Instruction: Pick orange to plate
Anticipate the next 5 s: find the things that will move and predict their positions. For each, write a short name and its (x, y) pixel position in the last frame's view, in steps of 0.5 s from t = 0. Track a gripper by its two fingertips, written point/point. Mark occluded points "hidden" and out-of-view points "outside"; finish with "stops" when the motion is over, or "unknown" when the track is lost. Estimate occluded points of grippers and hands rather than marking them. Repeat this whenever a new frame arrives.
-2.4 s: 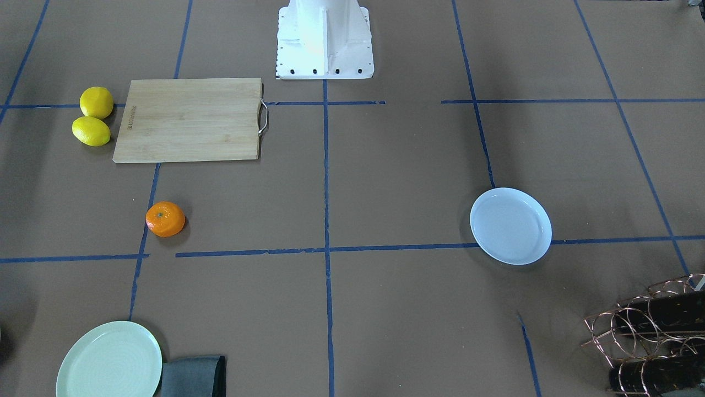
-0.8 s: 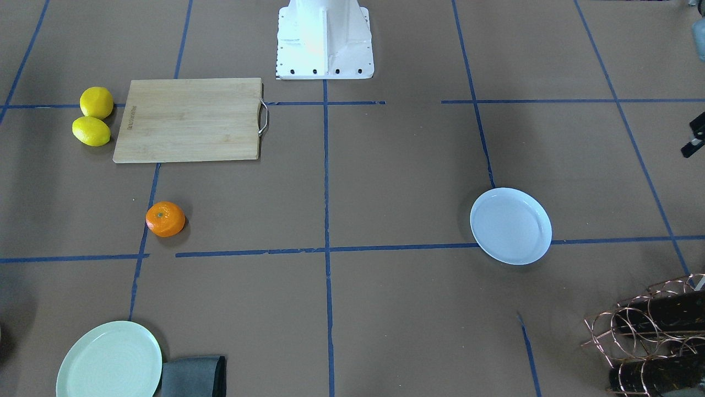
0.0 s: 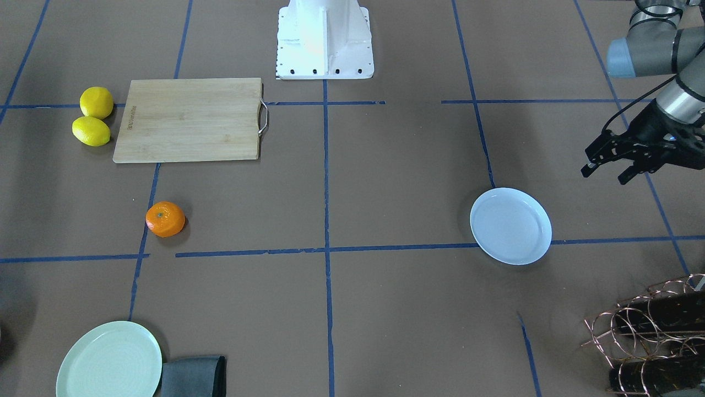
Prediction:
light blue plate: (511, 226) (510, 226) (508, 226) (477, 225) (416, 222) (354, 219) (337, 217) (332, 216) stops
robot's left gripper: (579, 198)/(556, 197) (554, 216)/(535, 217) (550, 219)/(534, 220) (539, 220)/(538, 220) (492, 220)/(491, 220) (396, 210)/(395, 211) (369, 206)/(368, 207) (390, 202)/(367, 202) (504, 196)/(461, 186) (690, 179)/(640, 165) outside
robot's right gripper: outside outside outside outside outside outside outside outside outside outside (2, 175)/outside

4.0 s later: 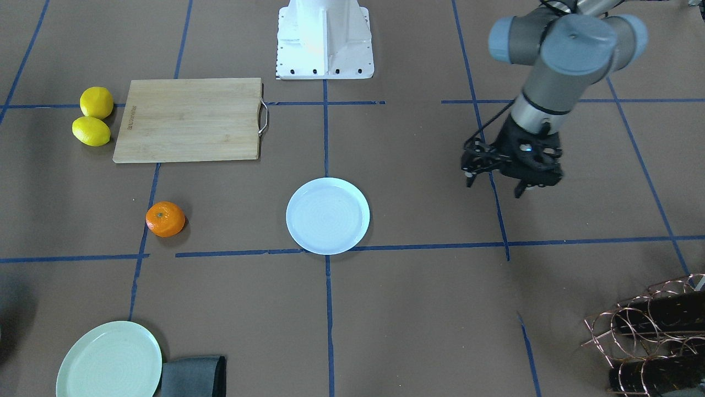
robot's left gripper: (516, 196)/(472, 186) (701, 176)/(650, 162) outside outside stops
robot's right gripper: outside outside (5, 175)/outside (72, 201)/(22, 218) (169, 223)/(125, 237) (191, 225)/(149, 237) (189, 226)/(148, 238) (192, 224)/(156, 235) (206, 224)/(174, 233) (285, 220)/(252, 225) (339, 218)/(308, 220)

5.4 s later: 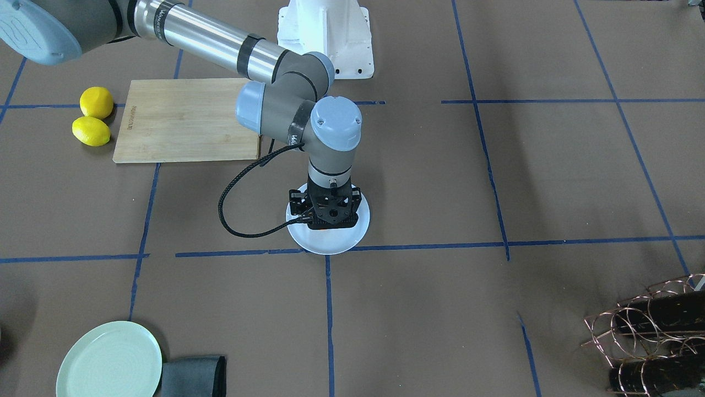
robot's right gripper: (342, 221)/(311, 222) (352, 217)/(313, 218) (330, 228)/(282, 230) (156, 236)/(94, 249) outside outside outside stops

